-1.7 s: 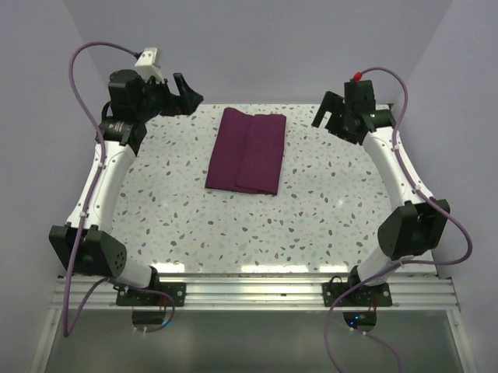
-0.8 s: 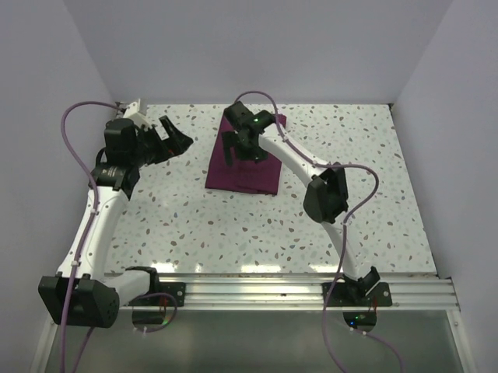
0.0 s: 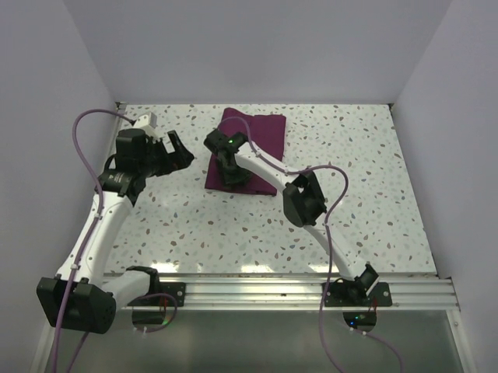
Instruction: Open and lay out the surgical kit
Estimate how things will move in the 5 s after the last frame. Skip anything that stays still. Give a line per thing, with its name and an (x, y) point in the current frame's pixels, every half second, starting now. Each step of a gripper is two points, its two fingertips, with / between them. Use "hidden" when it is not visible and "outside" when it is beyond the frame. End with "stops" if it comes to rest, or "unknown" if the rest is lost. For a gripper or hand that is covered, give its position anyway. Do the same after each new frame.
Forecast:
purple surgical cloth: (247, 152) (248, 152) (248, 153) (263, 156) (279, 160) (279, 160) (279, 160) (273, 159) (259, 158) (253, 159) (253, 159)
robot's left gripper: (168, 163)/(192, 156) (170, 166)/(194, 159) (173, 159)/(196, 152) (190, 154)/(214, 149) (240, 155)/(262, 156) (255, 175)/(275, 182) (262, 188)/(268, 190) (251, 161)/(251, 161) (173, 186)/(198, 179) stops
robot's right gripper: (233, 188)/(244, 184) (243, 178)/(243, 178) (267, 154)/(267, 154) (327, 186)/(333, 187) (323, 163)/(349, 168) (327, 163)/(355, 168) (328, 166)/(355, 171) (327, 158)/(354, 163) (311, 148)/(336, 153) (312, 132)/(335, 139) (316, 137)/(334, 144)

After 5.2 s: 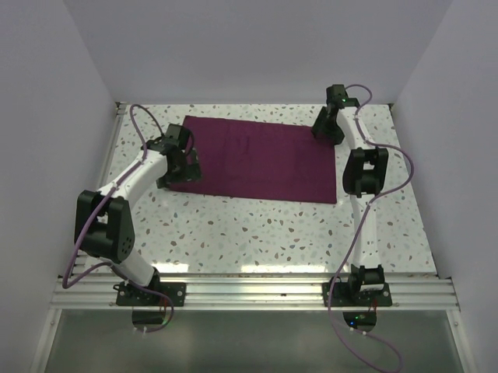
purple surgical cloth: (253, 159) (253, 159) (253, 159) (253, 159) (251, 169) (246, 195) (248, 200) (248, 200) (248, 200) (250, 198) (252, 191)
robot's left gripper: (170, 187)/(195, 181) (166, 189)/(192, 184) (166, 191)/(191, 186) (166, 191)/(192, 186) (168, 140)/(194, 132) (173, 152)/(198, 144) (175, 152)/(200, 145) (169, 141)/(191, 132) (173, 147)/(190, 138) (180, 144)/(186, 142) (182, 144)/(182, 144)
robot's right gripper: (316, 137)/(332, 144) (325, 140)/(329, 142) (329, 142)/(329, 142) (331, 138)/(331, 138) (300, 175)/(300, 175) (329, 244)/(330, 244) (308, 220)/(338, 221) (315, 156)/(339, 165) (318, 145)/(337, 156) (320, 149)/(328, 154) (315, 139)/(315, 139)

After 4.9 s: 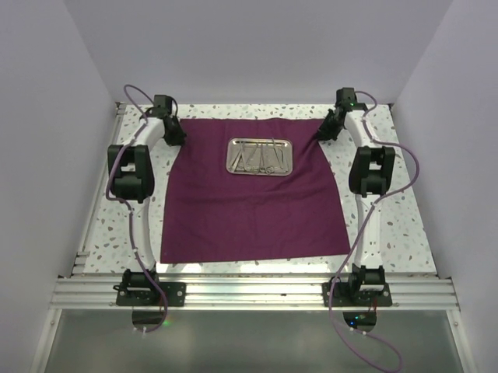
purple surgical cloth: (254, 191) (242, 188) stops
steel instrument tray: (260, 157) (250, 153) stops
steel tweezers: (237, 158) (227, 154) (225, 152) (225, 152) (225, 152) (225, 152) (224, 152) (223, 153) (217, 156) (203, 174) (190, 201)
thin steel tweezers: (244, 155) (234, 151) (231, 149) (231, 149) (231, 149) (231, 149) (230, 149) (229, 148) stops
steel scissors: (250, 159) (240, 155) stops
robot's left gripper: (183, 144)/(183, 144) (171, 133)/(171, 133) (155, 144)/(174, 131) (190, 120)/(209, 114) (225, 138)/(231, 138) (224, 150)/(228, 150) (225, 151)/(228, 151) (226, 146)/(226, 146) (222, 141)/(222, 141) (206, 176)/(206, 176) (190, 201)/(191, 201)
robot's right gripper: (316, 140)/(316, 140) (312, 141)/(316, 144) (319, 144)/(340, 156) (312, 163)/(336, 173) (319, 178)/(345, 187) (321, 183)/(347, 192) (322, 184)/(348, 193) (322, 184)/(348, 193) (319, 178)/(345, 187) (315, 178)/(340, 187) (314, 178)/(339, 187)

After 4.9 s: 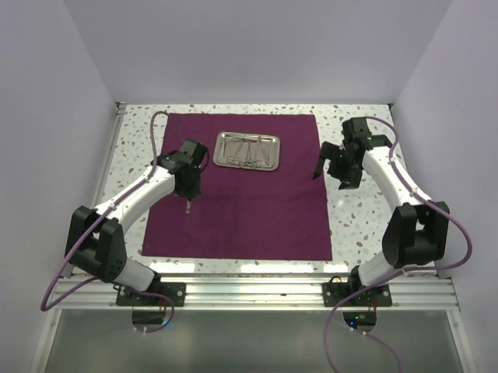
steel tweezers: (189, 198) (192, 209) stops
robot's left gripper: (191, 196)/(191, 196) (180, 197)/(206, 196) (211, 141)/(234, 140) (224, 141)/(241, 131) (237, 143)/(251, 134) (237, 140)/(249, 132) (240, 135)/(244, 132) (246, 132)/(246, 132) (239, 112)/(239, 112) (212, 117)/(223, 113) (217, 130)/(229, 130)
robot's right gripper: (314, 178)/(339, 187) (315, 181)/(339, 190) (319, 180)/(344, 190) (324, 194)/(351, 203) (325, 196)/(352, 206) (325, 200)/(352, 209) (325, 201)/(352, 210) (324, 202)/(351, 210) (324, 195)/(351, 204) (303, 161)/(327, 169) (308, 176)/(334, 184)

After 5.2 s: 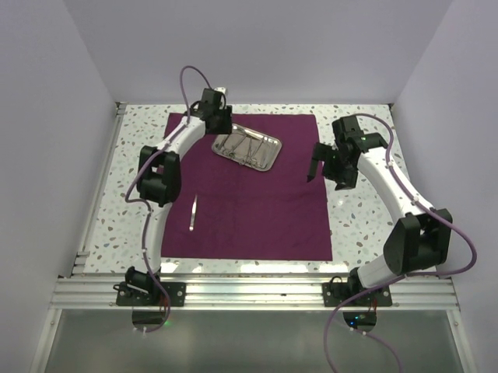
thin steel tweezers: (226, 140) (226, 140) (226, 140) (223, 139) (202, 158) (196, 196) (195, 206) stops
robot's left gripper: (219, 132)/(231, 132) (224, 138)/(232, 138) (227, 138)/(227, 138) (227, 127)/(227, 127) (200, 164)/(200, 164) (186, 200)/(194, 199) (194, 161)/(209, 161) (227, 142)/(239, 144) (233, 144)/(243, 146) (230, 145)/(239, 146) (223, 142)/(232, 143)
robot's right gripper: (309, 180)/(336, 188) (310, 181)/(337, 189) (308, 177)/(334, 185) (304, 173)/(329, 180) (301, 171)/(326, 178) (301, 180)/(326, 187) (304, 190)/(330, 197) (308, 193)/(334, 201) (311, 196)/(337, 204) stops

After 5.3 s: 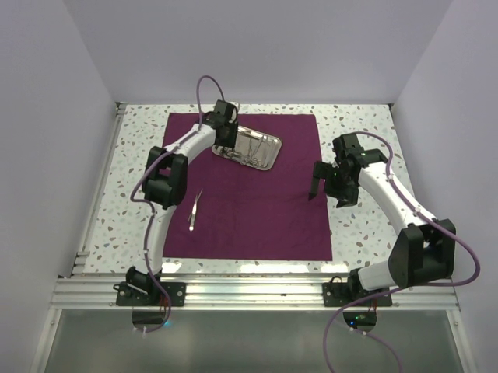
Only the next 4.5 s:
robot's left gripper: (225, 145)/(232, 146) (226, 142)/(228, 142) (227, 142)/(227, 142) (231, 140)/(231, 140) (223, 131)/(232, 131) (221, 144)/(230, 145) (225, 140)/(234, 141) (227, 137)/(234, 138) (228, 137)/(230, 138) (229, 138)/(230, 138)

